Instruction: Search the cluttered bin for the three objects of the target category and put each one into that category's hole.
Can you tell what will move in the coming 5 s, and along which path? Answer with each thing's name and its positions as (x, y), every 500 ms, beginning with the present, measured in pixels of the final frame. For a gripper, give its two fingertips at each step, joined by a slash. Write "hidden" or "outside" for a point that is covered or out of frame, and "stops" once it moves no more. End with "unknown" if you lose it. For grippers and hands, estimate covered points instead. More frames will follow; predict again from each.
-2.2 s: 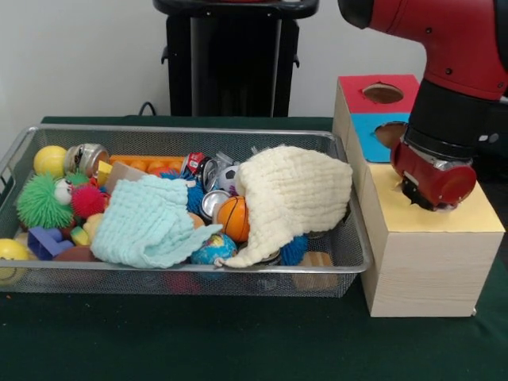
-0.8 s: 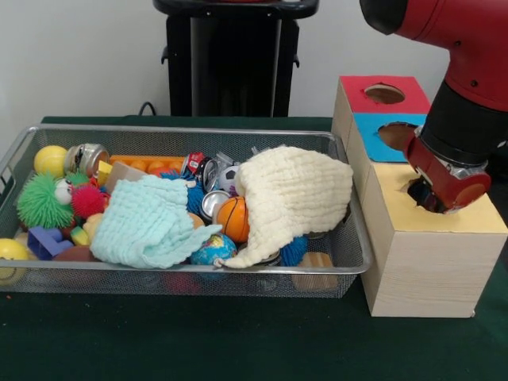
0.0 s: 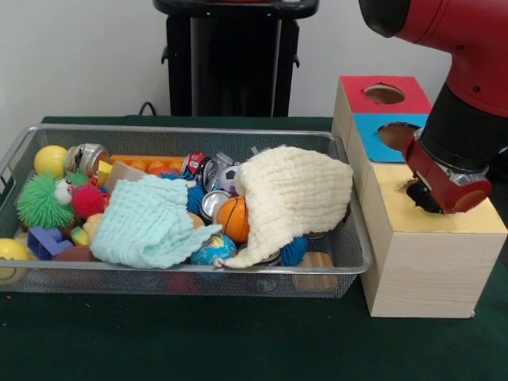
polka-dot crumpled paper: hidden hidden hidden (457, 165) (449, 141) (445, 149) (440, 172) (450, 185) (466, 193) (467, 202) (454, 192)
wooden sorting box with three colored holes: (419, 198) (419, 198) (420, 196) (421, 188) (421, 198) stops
gripper: (409, 227)/(409, 227) (407, 226)/(407, 226) (406, 221)/(406, 221) (417, 167)/(417, 167) (427, 117)/(427, 117) (424, 109)/(424, 109) (415, 141)/(415, 141) (429, 155)/(429, 155) (464, 163)/(464, 163) (465, 186)/(465, 186) (421, 197)/(421, 197)

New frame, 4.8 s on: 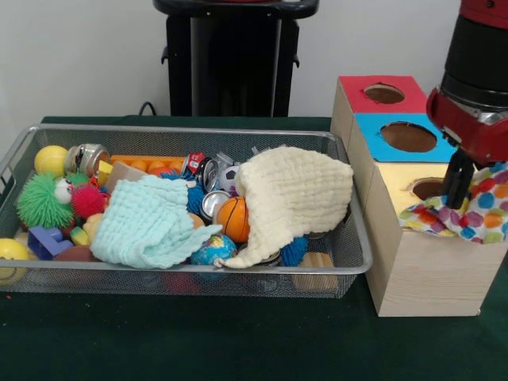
polka-dot crumpled paper: (463, 207) (445, 178) (451, 180) (463, 188) (462, 194) (457, 201) (454, 208) (458, 212) (458, 212) (456, 212) (452, 205)
gripper: (442, 199)/(442, 199) (400, 183)/(400, 183) (411, 172)/(411, 172) (445, 187)/(445, 187) (442, 201)/(442, 201) (414, 236)/(414, 236) (418, 239)/(418, 239) (420, 241)/(420, 241) (419, 241)/(417, 239) (418, 241)/(416, 239) (410, 236)/(407, 233)

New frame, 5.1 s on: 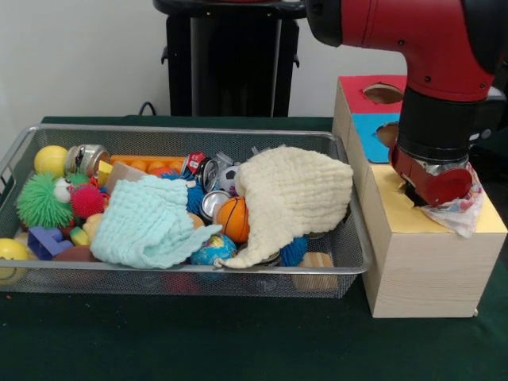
polka-dot crumpled paper: (452, 205) (452, 202) (451, 200) (452, 194) (453, 187) stops
gripper: (409, 235)/(406, 232) (410, 233)/(404, 226) (411, 233)/(404, 224) (415, 219)/(406, 209) (365, 161)/(357, 146) (290, 156)/(290, 156) (282, 175)/(282, 175) (290, 193)/(290, 193) (378, 154)/(377, 153) (491, 138)/(460, 120) outside/(490, 119)

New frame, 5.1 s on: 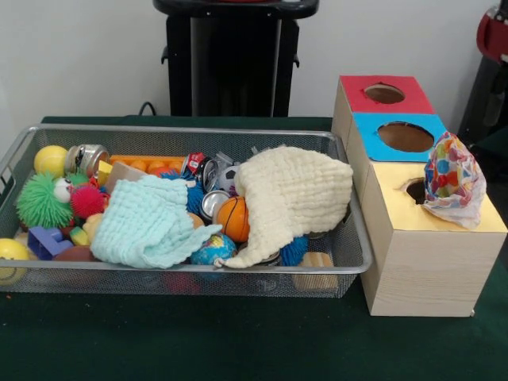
polka-dot crumpled paper: (454, 184) (454, 184) (454, 184) (458, 182) (453, 178) (430, 191) (415, 194) (419, 209) (441, 212) (440, 194) (422, 176)
gripper: outside/(480, 127) (455, 158)/(455, 158) (458, 165)/(458, 165) (490, 169)/(490, 169) (489, 180)/(489, 180) (436, 212)/(436, 212) (423, 225)/(423, 225) (443, 251)/(443, 251) (463, 249)/(463, 249) (463, 225)/(463, 225) (438, 214)/(438, 214)

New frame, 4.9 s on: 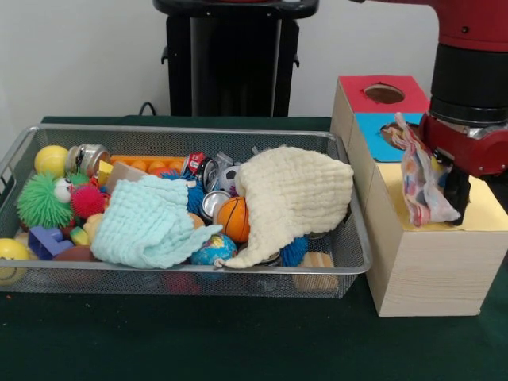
polka-dot crumpled paper: (423, 176) (413, 172) (413, 172) (416, 170) (417, 168) (411, 166) (410, 166) (420, 175) (429, 183) (435, 188) (433, 188)
gripper: (445, 217)/(445, 217) (434, 213)/(434, 213) (435, 214)/(435, 214) (435, 213)/(435, 213) (434, 207)/(434, 207) (418, 198)/(418, 198) (417, 200)/(417, 200) (422, 215)/(422, 215) (434, 226)/(434, 226) (447, 239)/(447, 239) (447, 240)/(447, 240)

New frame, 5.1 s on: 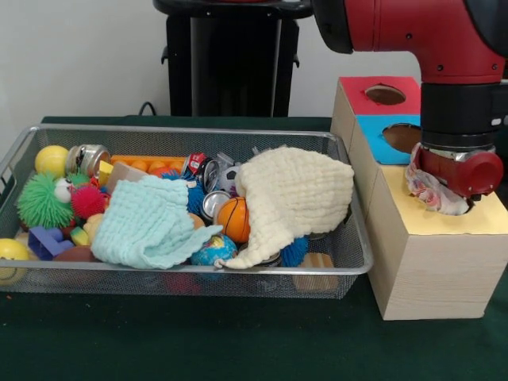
polka-dot crumpled paper: (433, 188) (436, 186) (436, 185) (434, 185) (431, 182) (429, 177) (422, 170) (422, 163) stops
gripper: (447, 240)/(447, 240) (446, 238)/(446, 238) (443, 236)/(443, 236) (443, 236)/(443, 236) (437, 235)/(437, 235) (425, 214)/(425, 214) (413, 184)/(413, 184) (376, 141)/(376, 141) (359, 127)/(359, 127) (384, 126)/(384, 126) (414, 134)/(414, 134)

